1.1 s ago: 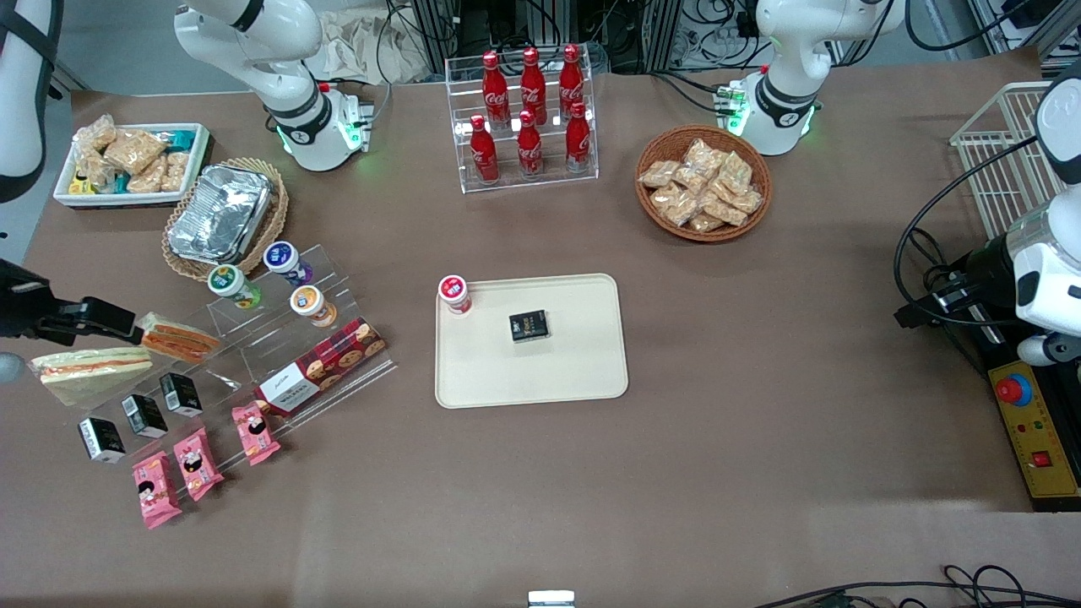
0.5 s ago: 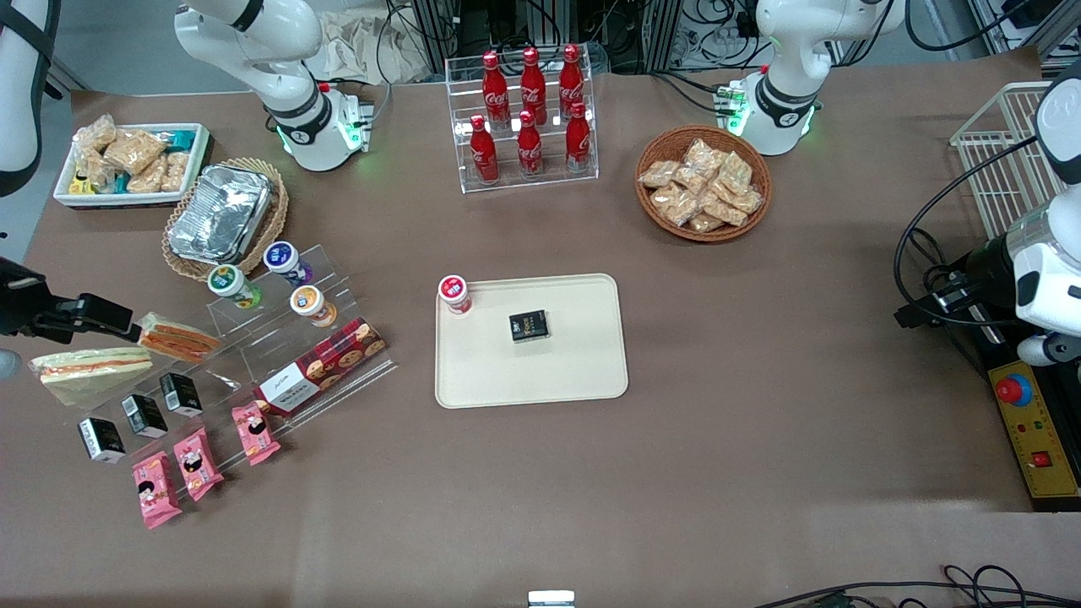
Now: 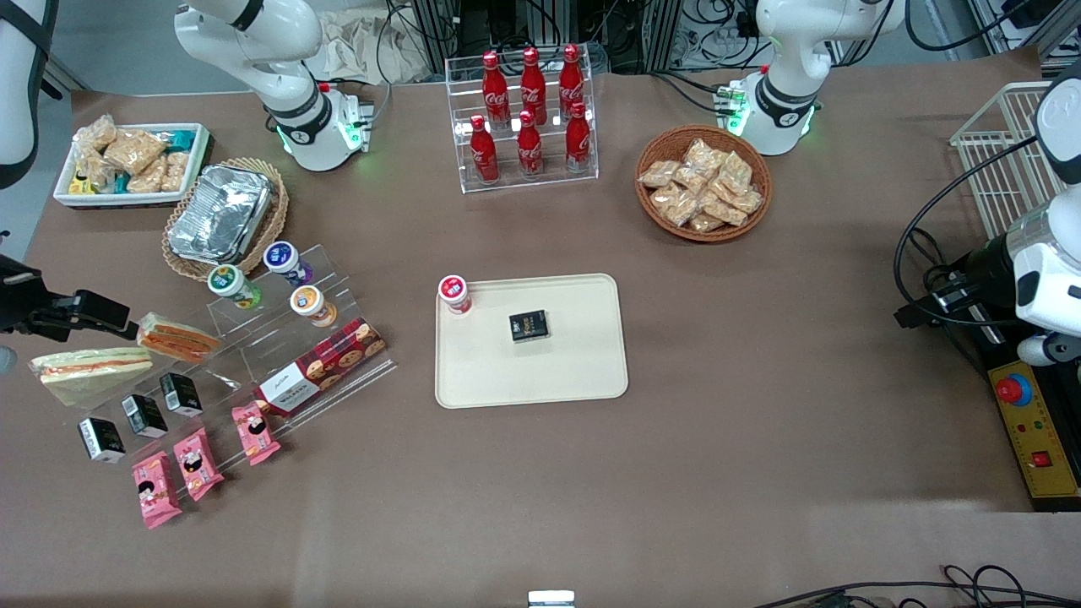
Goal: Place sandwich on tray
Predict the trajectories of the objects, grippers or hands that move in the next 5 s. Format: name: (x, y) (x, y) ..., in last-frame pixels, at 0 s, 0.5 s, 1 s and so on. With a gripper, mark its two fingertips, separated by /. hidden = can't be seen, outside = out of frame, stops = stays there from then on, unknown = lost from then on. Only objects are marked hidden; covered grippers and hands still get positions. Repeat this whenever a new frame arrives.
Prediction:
wrapped triangular sandwich: (88, 372) (88, 372) (88, 372) (88, 372) (88, 372) (88, 372) (89, 372) (89, 372) (64, 383) (64, 399) (91, 407)
gripper: (73, 335)/(135, 333) (41, 331)/(101, 334) (23, 334)/(67, 356) (29, 340)/(59, 374) (46, 346)/(73, 381) (51, 351)/(77, 386) (58, 358)/(75, 382) (64, 366)/(69, 373) (34, 376)/(37, 382) (34, 392)/(40, 395) (64, 396)/(71, 398)

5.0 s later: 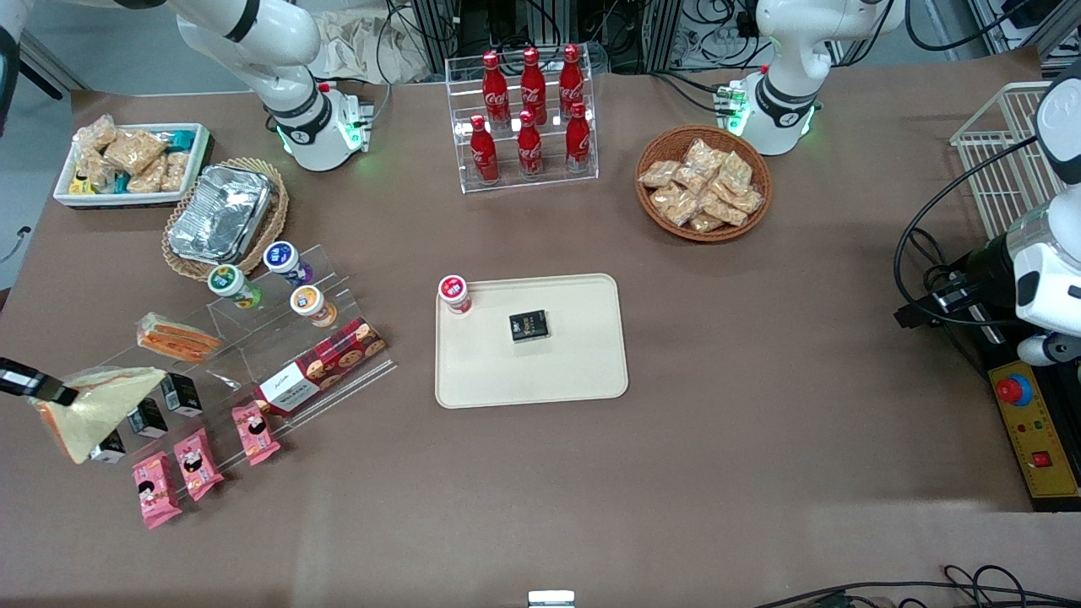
wrapped triangular sandwich: (93, 407) (199, 394) (301, 383) (381, 381) (462, 378) (511, 376) stops
gripper: (68, 396)/(75, 398) (168, 389)/(176, 388) (281, 370)/(289, 364) (419, 362)/(423, 355) (494, 362)/(496, 355) (503, 372)/(505, 366) (505, 374)/(509, 357) (494, 392)/(503, 353) (427, 408)/(452, 361) (311, 405)/(354, 360) (183, 371)/(240, 341)

